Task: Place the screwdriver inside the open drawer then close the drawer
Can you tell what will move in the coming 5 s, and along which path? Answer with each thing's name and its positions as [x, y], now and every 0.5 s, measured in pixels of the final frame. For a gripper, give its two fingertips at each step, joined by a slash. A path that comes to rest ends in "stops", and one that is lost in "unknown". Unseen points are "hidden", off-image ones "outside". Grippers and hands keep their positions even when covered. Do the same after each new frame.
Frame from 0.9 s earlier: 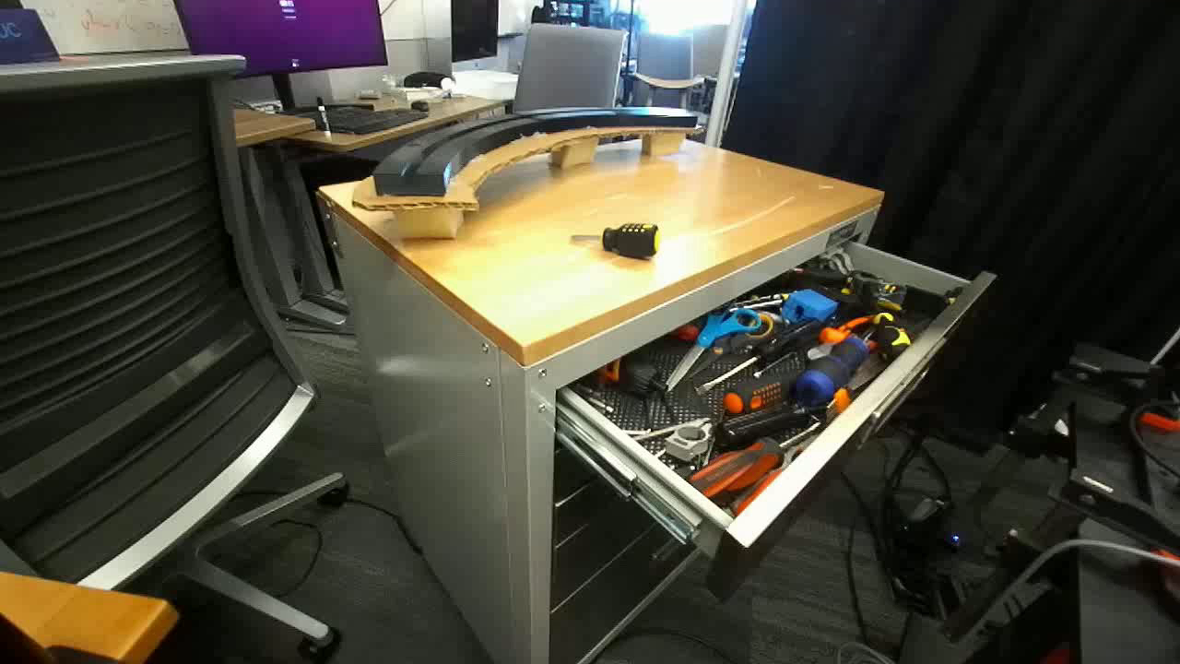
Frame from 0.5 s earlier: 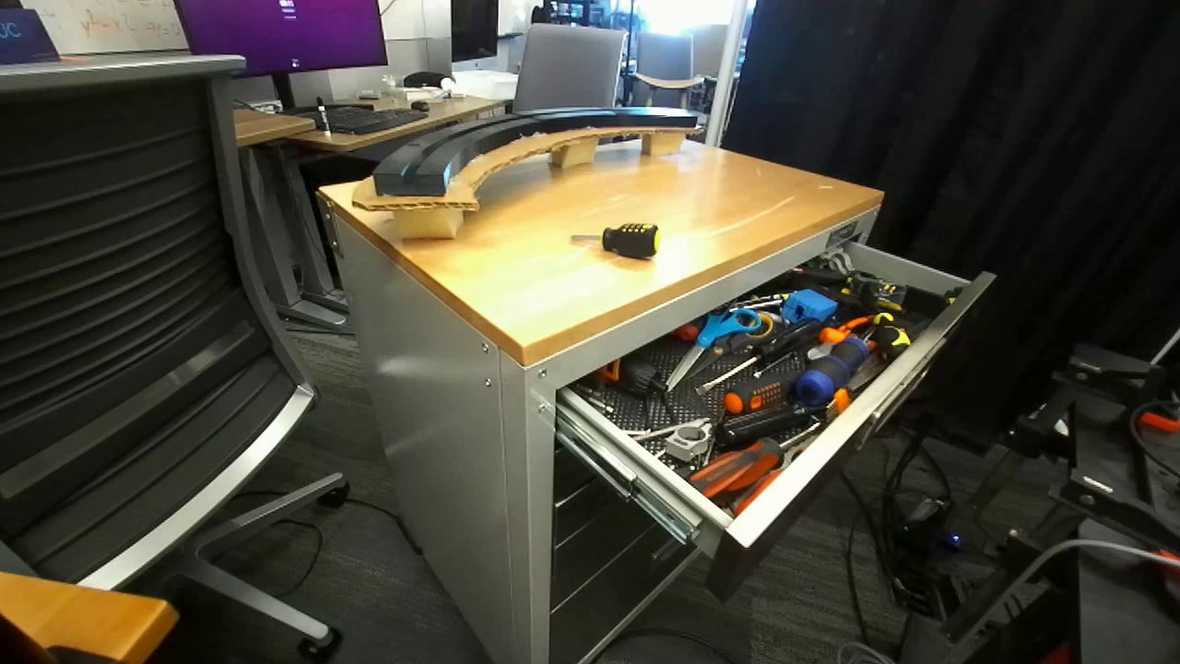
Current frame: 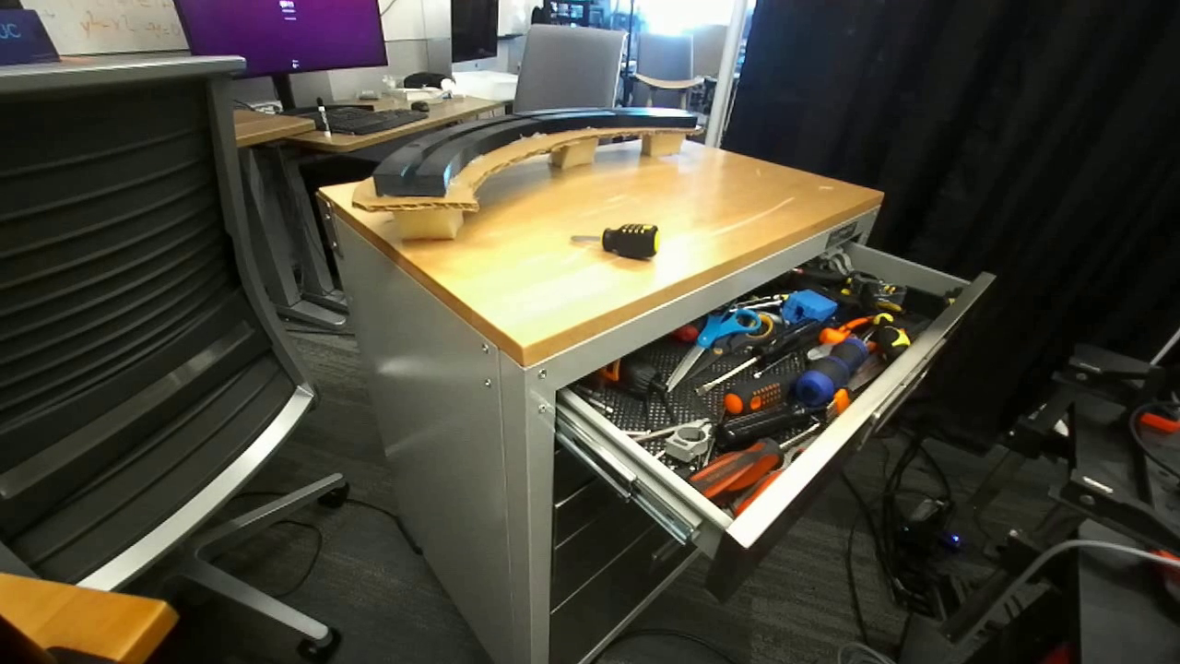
stubby black and yellow screwdriver: [623, 240] [623, 240] [623, 240] [623, 240] [623, 240] [624, 240] [646, 240] [680, 252] [692, 296] [675, 378] [671, 377]
gripper: outside [987, 132]/[1027, 164] [777, 175]/[779, 213] [762, 195]/[755, 234] [684, 200]/[665, 236] [653, 234]/[638, 259] [670, 240]/[664, 255] [693, 250]/[701, 263] [720, 258]/[750, 268] [821, 314]/[872, 348] [916, 413]/[940, 467]

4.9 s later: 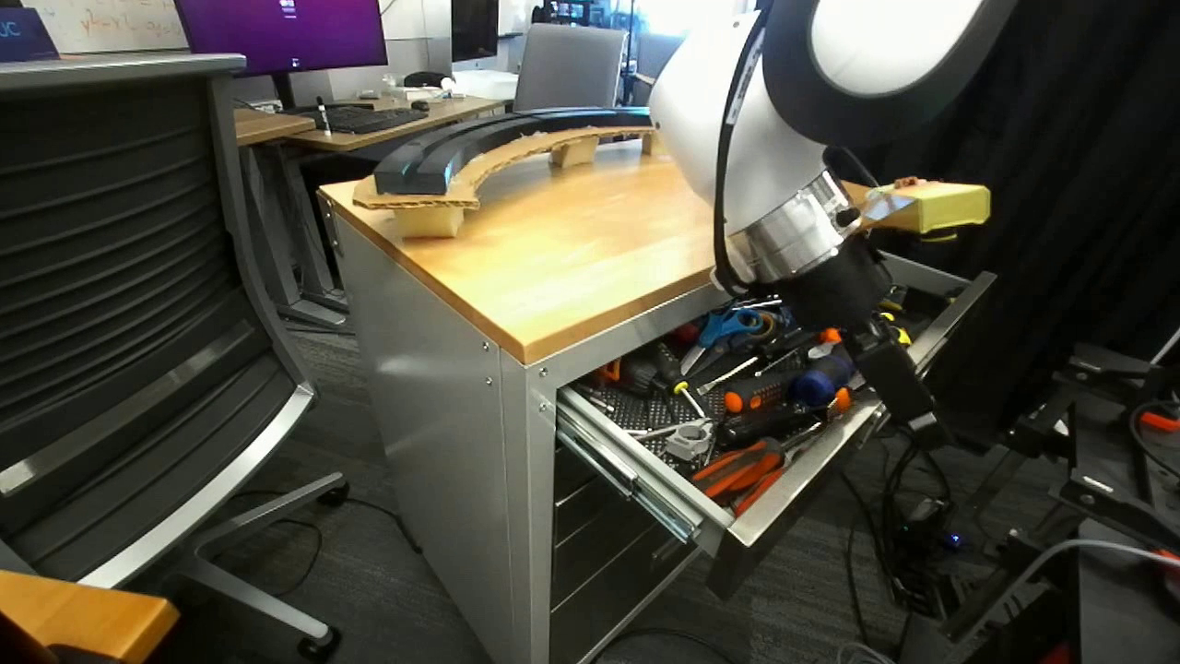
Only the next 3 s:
stubby black and yellow screwdriver: [675, 378] [662, 372] [651, 367] hidden hidden hidden hidden
metal tool drawer with black front: [774, 384] [761, 378] [746, 371] [729, 361] [711, 351] [699, 342] [693, 339]
gripper: [903, 391]/[938, 442] [904, 460]/[897, 496] [832, 456]/[830, 458] [764, 420]/[760, 423] [717, 395]/[712, 398] [671, 366]/[668, 370] [676, 358]/[660, 377]

